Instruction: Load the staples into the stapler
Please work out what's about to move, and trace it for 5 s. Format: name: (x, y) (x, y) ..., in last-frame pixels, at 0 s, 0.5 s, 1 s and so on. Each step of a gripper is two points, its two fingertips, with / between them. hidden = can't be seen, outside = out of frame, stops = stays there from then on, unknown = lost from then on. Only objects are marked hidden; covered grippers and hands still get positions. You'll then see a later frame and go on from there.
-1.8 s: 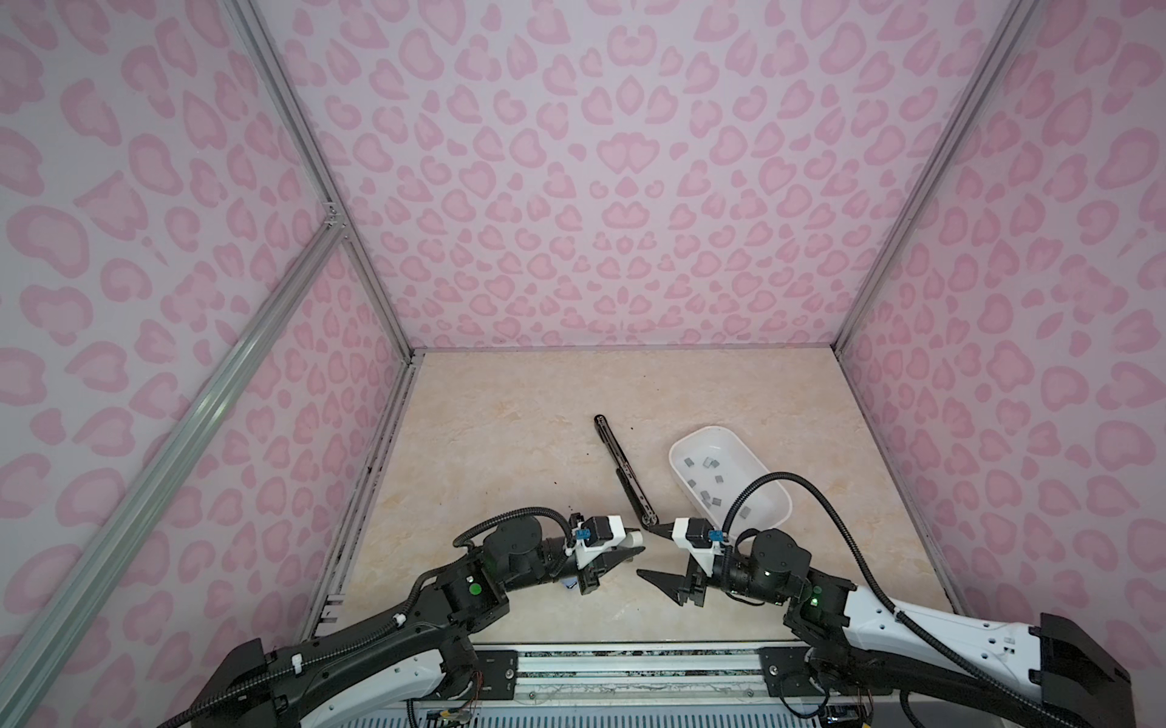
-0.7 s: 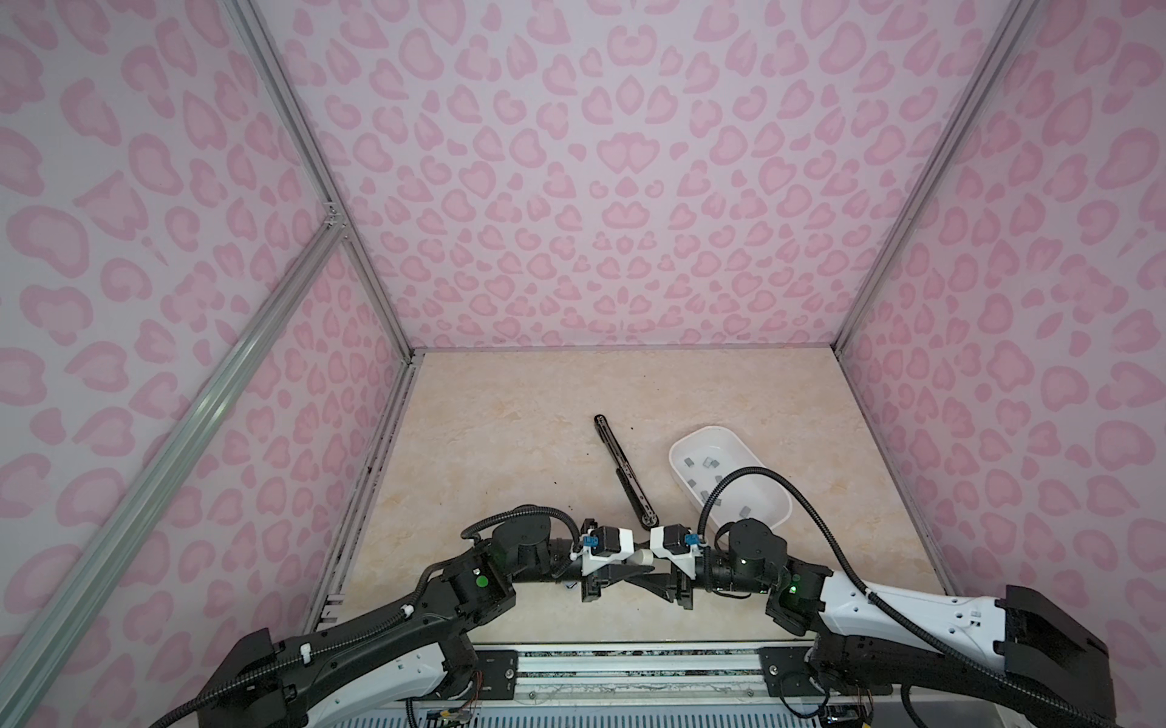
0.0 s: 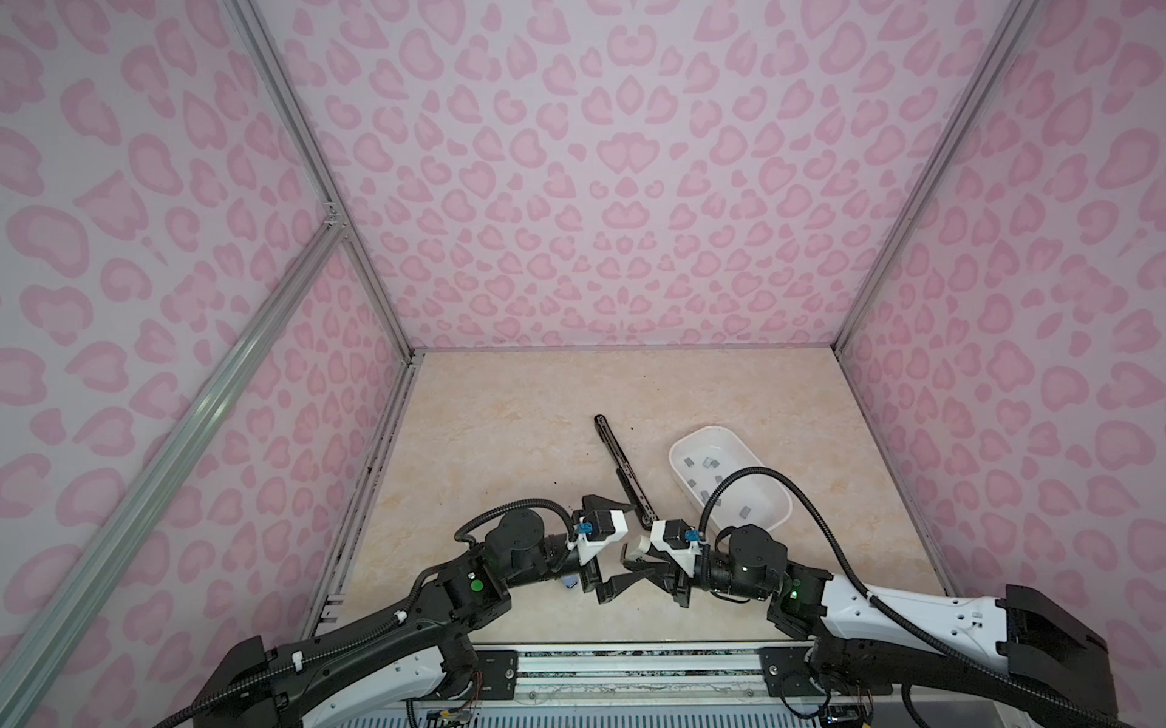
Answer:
small beige stapler: (638, 551) (625, 521) hidden hidden (610, 508) stops
robot's left gripper: (635, 509)/(653, 569) (541, 461)/(589, 481) (518, 462)/(568, 470) (516, 462)/(567, 470) (502, 465)/(553, 467) (468, 478)/(515, 466) (472, 477)/(519, 466) (478, 475)/(526, 466) (499, 462)/(547, 459) (552, 516)/(587, 523) (561, 541)/(589, 552)
robot's right gripper: (625, 561)/(628, 548) (617, 529)/(624, 521) (604, 517)/(612, 511) (600, 514)/(616, 505) (596, 532)/(619, 511) (562, 586)/(580, 560) (570, 572)/(586, 552) (575, 571)/(591, 551) (583, 561)/(598, 544) (613, 545)/(629, 530) (641, 543)/(657, 529)

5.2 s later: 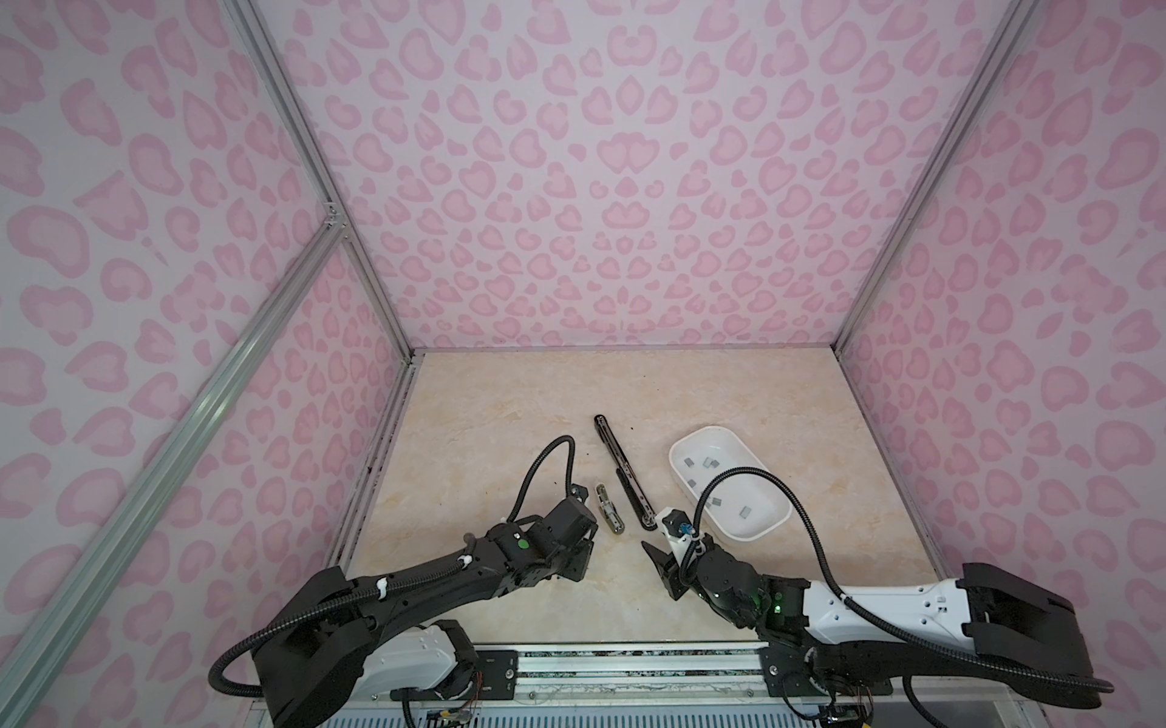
small blue stapler: hidden hidden hidden hidden (607, 514) (606, 518) (605, 522) (597, 518) (601, 524) (618, 543) (624, 554)
robot's left gripper: (563, 544)/(588, 553) (566, 552)/(584, 559) (569, 553)/(581, 558) (592, 503)/(604, 509) (607, 509)/(617, 518) (614, 514)/(623, 524) (608, 513)/(618, 523) (596, 505)/(606, 515) (601, 508)/(610, 518) (630, 539)/(635, 553) (633, 549)/(636, 565)
robot's right gripper: (644, 543)/(659, 529) (644, 543)/(659, 529) (646, 543)/(660, 530) (656, 507)/(667, 502) (637, 502)/(637, 502) (617, 507)/(617, 507) (610, 521)/(610, 521) (593, 540)/(593, 540) (617, 544)/(635, 524) (614, 576)/(625, 540) (610, 587)/(614, 556)

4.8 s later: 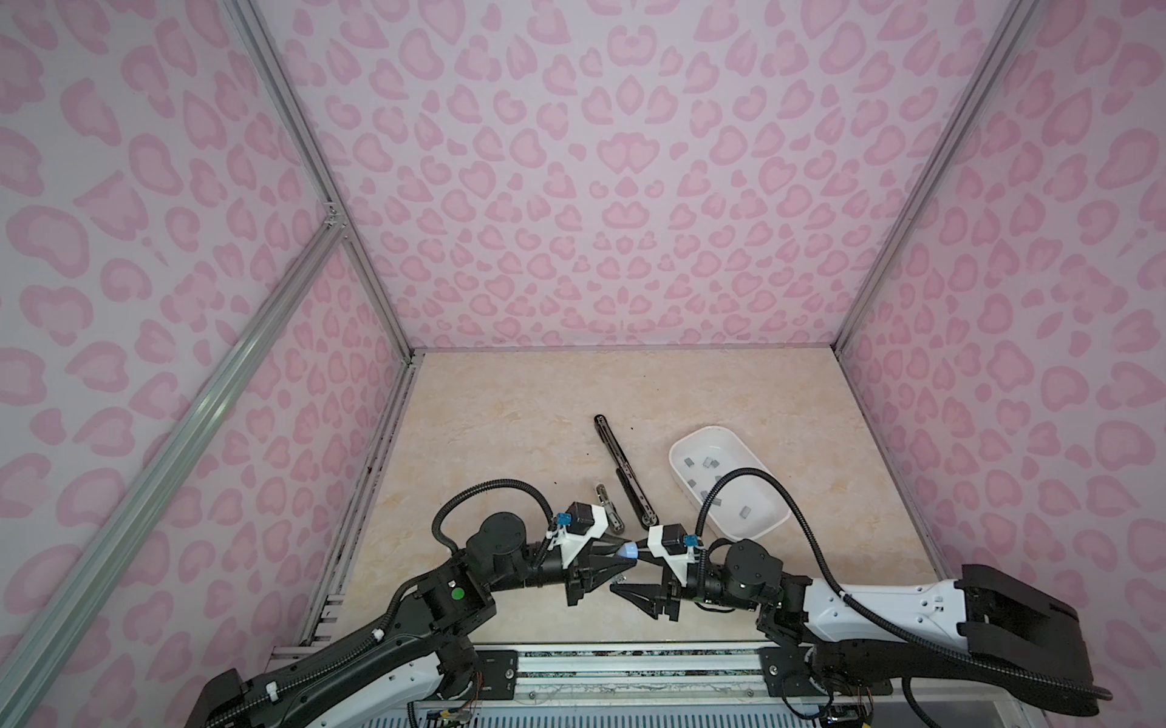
small blue stapler: (623, 553) (626, 555) (623, 550) (596, 524) hidden hidden hidden hidden hidden (596, 519) (596, 519)
robot's left gripper: (631, 546)/(635, 562) (634, 551)/(637, 567) (630, 545)/(635, 567) (517, 483)/(562, 496) (460, 498)/(507, 479) (462, 497)/(509, 478) (461, 497)/(508, 478) (463, 497)/(509, 478) (463, 497)/(510, 479) (490, 517)/(535, 508) (489, 531)/(528, 524)
robot's right gripper: (611, 586)/(617, 552) (609, 584)/(611, 564) (606, 573)/(607, 563) (591, 533)/(597, 526) (574, 524)/(581, 520) (586, 522)/(598, 516) (582, 516)/(600, 507) (582, 512)/(592, 507) (588, 504)/(598, 500) (700, 483)/(711, 481) (716, 517)/(724, 516)

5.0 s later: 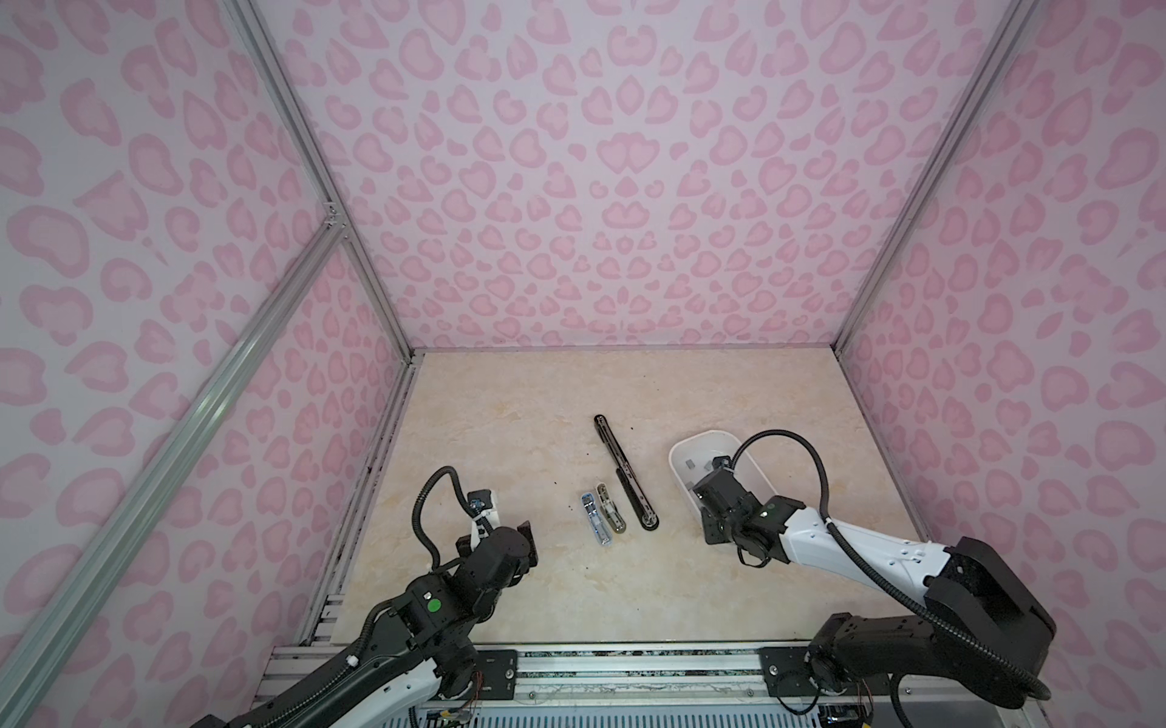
robot's left gripper: (489, 531)/(528, 524) (489, 531)/(529, 524) (482, 503)/(521, 481) (512, 463)/(556, 438) (527, 425)/(574, 402) (465, 475)/(509, 449) (459, 483)/(505, 460) (463, 507)/(509, 489) stops
robot's right gripper: (716, 517)/(724, 516) (692, 522)/(699, 521) (716, 497)/(729, 497) (702, 477)/(711, 477) (703, 477)/(712, 478) (706, 474)/(719, 476) stops

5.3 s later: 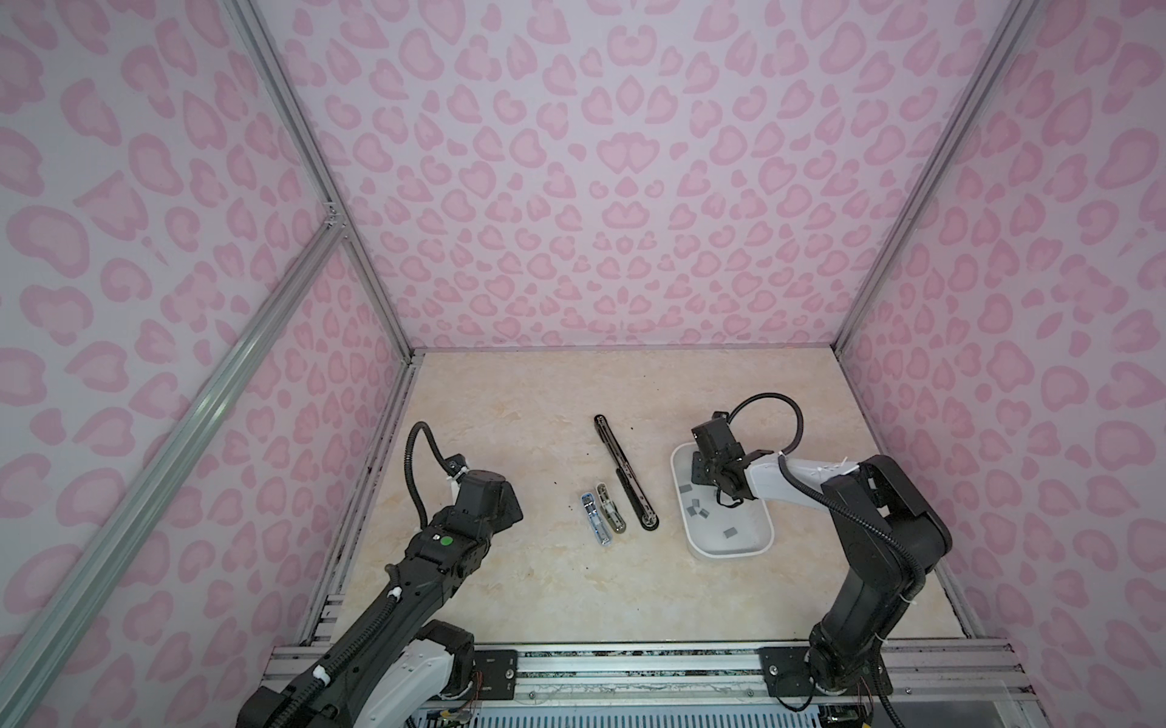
robot's left gripper: (460, 513)/(506, 494) (468, 524)/(513, 507) (479, 533)/(524, 520) stops
robot's right gripper: (707, 467)/(712, 467) (713, 469)/(717, 469) (700, 462)/(705, 462) (659, 484)/(663, 483) (641, 494)/(644, 492) (636, 495)/(640, 494) (647, 500)/(650, 499) stops

